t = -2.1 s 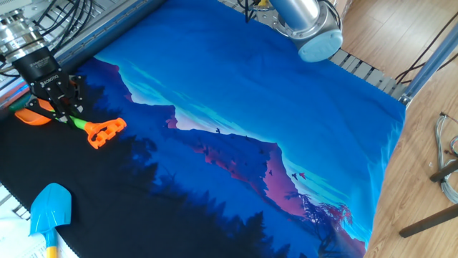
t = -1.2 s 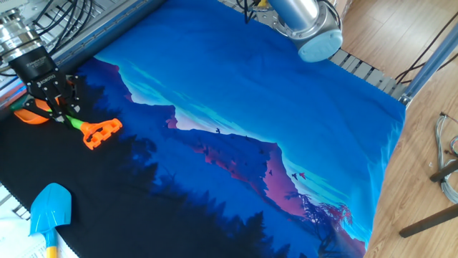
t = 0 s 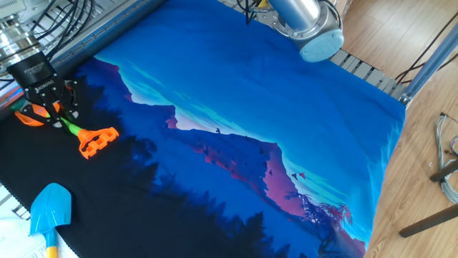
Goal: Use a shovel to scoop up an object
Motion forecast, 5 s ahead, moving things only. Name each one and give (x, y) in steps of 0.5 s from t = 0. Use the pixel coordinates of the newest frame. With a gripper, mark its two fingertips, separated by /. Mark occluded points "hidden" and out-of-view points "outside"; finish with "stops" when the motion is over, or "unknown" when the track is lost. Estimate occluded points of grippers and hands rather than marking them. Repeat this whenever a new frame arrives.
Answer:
orange toy shovel with green shaft: (65, 125) (65, 126) (64, 127) (63, 129) (63, 131) (62, 133) (62, 136) (61, 143) (61, 150) (62, 156) (65, 158)
gripper: (78, 130)/(74, 133) (78, 131)/(73, 134) (77, 132)/(72, 135) (76, 135)/(71, 138) (76, 137)/(72, 140) (76, 140)/(71, 143) (75, 144)/(70, 146) (73, 150)/(68, 153) (71, 158)/(66, 160) (70, 165)/(66, 167) (71, 169)/(67, 171)

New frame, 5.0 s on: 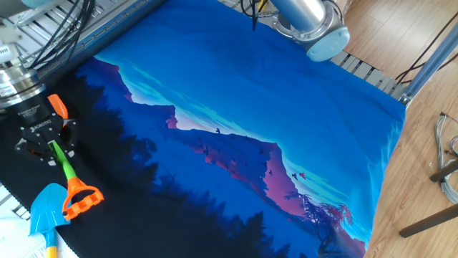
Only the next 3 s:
orange toy shovel with green shaft: (65, 158) (70, 163) (74, 171) (76, 174) stops
gripper: (73, 169)/(69, 171) (76, 171)/(71, 174) (92, 169)/(67, 180) (84, 173)/(81, 174) (84, 168)/(83, 168) (82, 166)/(82, 166) (81, 160)/(80, 160)

